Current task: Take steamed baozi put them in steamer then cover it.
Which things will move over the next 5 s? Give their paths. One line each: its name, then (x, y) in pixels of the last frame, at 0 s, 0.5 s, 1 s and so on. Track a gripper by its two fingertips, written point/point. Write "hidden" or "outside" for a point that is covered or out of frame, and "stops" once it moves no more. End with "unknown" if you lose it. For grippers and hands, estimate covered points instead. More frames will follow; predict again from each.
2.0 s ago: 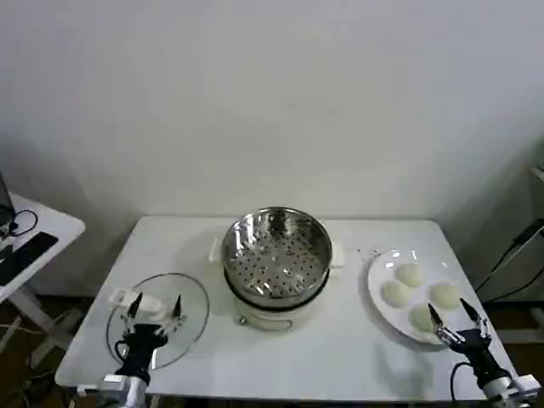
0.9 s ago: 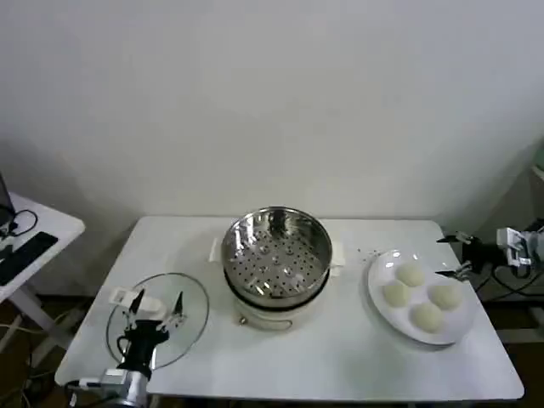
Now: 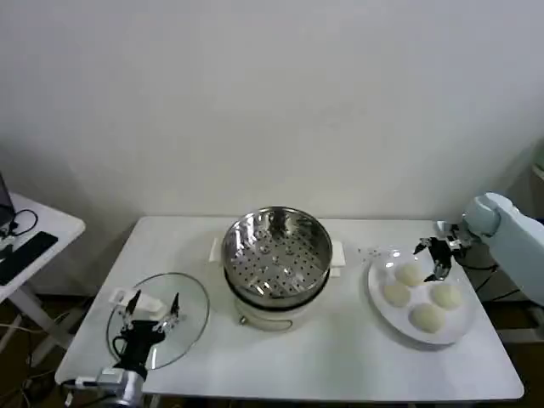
white steamed baozi: (411, 274) (411, 274) (411, 274) (411, 274) (409, 270) (401, 246) (367, 221) (318, 205) (280, 224) (278, 237) (277, 240)
right gripper: (423, 281)/(414, 253) (417, 286)/(407, 259) (416, 286)/(407, 260) (414, 286)/(406, 262) (413, 282)/(406, 259) (404, 258)/(396, 236) (371, 233)/(358, 213) (326, 214)/(305, 198) (293, 226)/(269, 214) (290, 239)/(266, 228) (292, 246)/(264, 231)

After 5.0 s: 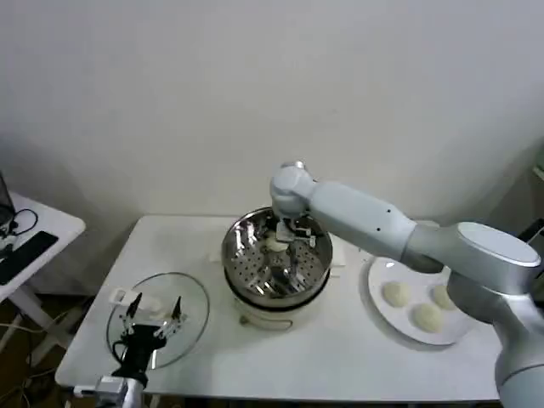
white steamed baozi: (395, 293) (395, 293) (395, 293) (395, 293) (395, 293) (395, 293) (395, 293) (395, 292) (377, 268) (348, 229) (318, 190)
right gripper: (292, 246)/(264, 231) (293, 240)/(264, 225) (326, 219)/(294, 209) (380, 238)/(363, 210) (404, 283)/(393, 253) (405, 302)/(396, 274) (400, 305)/(391, 279) (398, 305)/(390, 280) (379, 280)/(374, 257) (347, 242)/(345, 218) (314, 203)/(316, 179)

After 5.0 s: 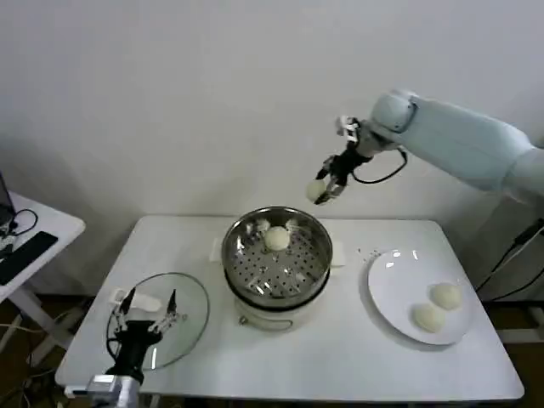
white steamed baozi: (318, 190) (268, 221) (252, 244) (250, 254) (252, 257) stops
left gripper: (135, 286)/(175, 289) (133, 287)/(173, 289) (133, 288)/(173, 289) (135, 287)/(175, 289) (135, 287)/(175, 289) (136, 287)/(176, 289) (137, 286)/(177, 287) (135, 290)/(175, 291) (135, 295)/(175, 295) stops
right gripper: (314, 203)/(316, 179) (268, 234)/(265, 210) (252, 258)/(249, 232) (251, 267)/(247, 240) (254, 267)/(249, 239) (268, 261)/(260, 232) (327, 230)/(313, 203) (396, 275)/(381, 243) (432, 322)/(416, 290) (441, 332)/(425, 301) (435, 331)/(420, 301)

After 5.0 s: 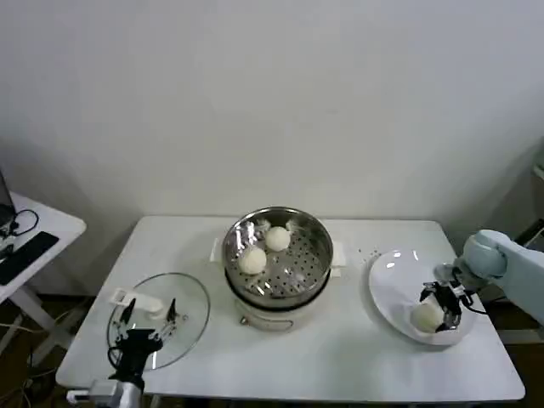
white steamed baozi: (427, 317) (427, 317) (427, 313) (403, 282) (362, 234) (324, 218) (288, 251) (285, 272) (285, 281) stops
right gripper: (435, 331)/(420, 301) (435, 331)/(420, 303) (433, 327)/(421, 301) (410, 294)/(394, 272) (373, 243)/(350, 226) (336, 224)/(310, 211) (302, 254)/(274, 243) (299, 275)/(269, 265) (300, 285)/(269, 274) (301, 288)/(270, 277) (303, 289)/(268, 276)

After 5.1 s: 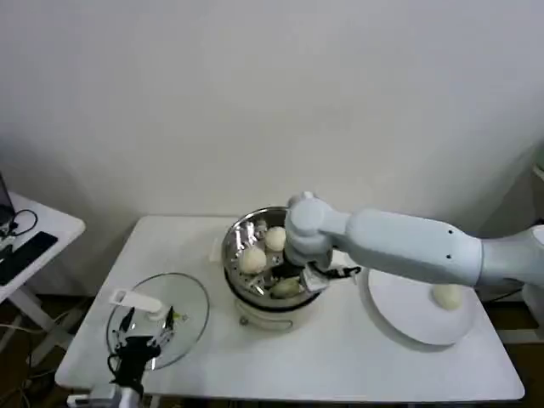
white steamed baozi: (445, 296) (445, 296) (445, 296) (445, 296) (445, 296) (445, 296) (445, 296) (447, 296) (448, 292) (415, 255) (380, 227)
left gripper: (134, 307)/(173, 305) (134, 305)/(173, 304) (136, 299)/(175, 297) (142, 289)/(180, 290) (143, 289)/(182, 289) (142, 291)/(180, 291) (141, 292)/(179, 292) (141, 292)/(179, 292) (140, 292)/(178, 292) (147, 288)/(187, 289) (152, 283)/(192, 285)
right gripper: (303, 289)/(268, 275) (309, 276)/(273, 263) (336, 255)/(302, 238) (395, 257)/(374, 228) (447, 280)/(433, 248) (459, 298)/(446, 268) (454, 310)/(441, 281) (450, 311)/(439, 284) (451, 305)/(442, 280) (416, 269)/(410, 244) (379, 240)/(376, 215)

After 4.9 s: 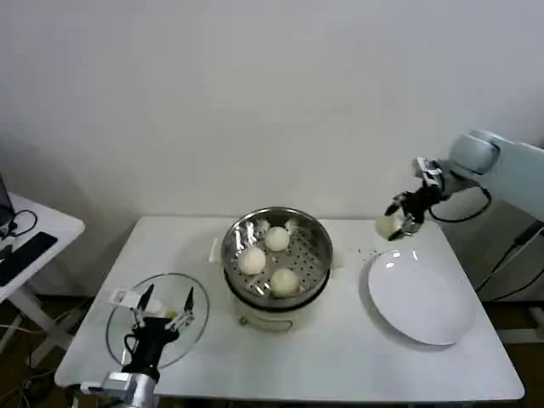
white steamed baozi: (389, 226) (341, 229) (312, 234) (310, 243) (307, 252) (307, 255) stops
left gripper: (153, 284)/(193, 286) (149, 282)/(189, 284) (146, 281)/(186, 283) (147, 282)/(187, 284) (147, 284)/(187, 285) (148, 283)/(188, 285) (147, 283)/(187, 284) (147, 282)/(187, 283) (146, 280)/(186, 280) stops
right gripper: (388, 240)/(385, 215) (342, 243)/(339, 217) (314, 248)/(310, 221) (312, 257)/(307, 230) (310, 265)/(305, 239) (307, 264)/(302, 237) (304, 252)/(298, 226) (319, 236)/(312, 205) (330, 231)/(342, 202) (350, 240)/(371, 219) (366, 247)/(395, 233)

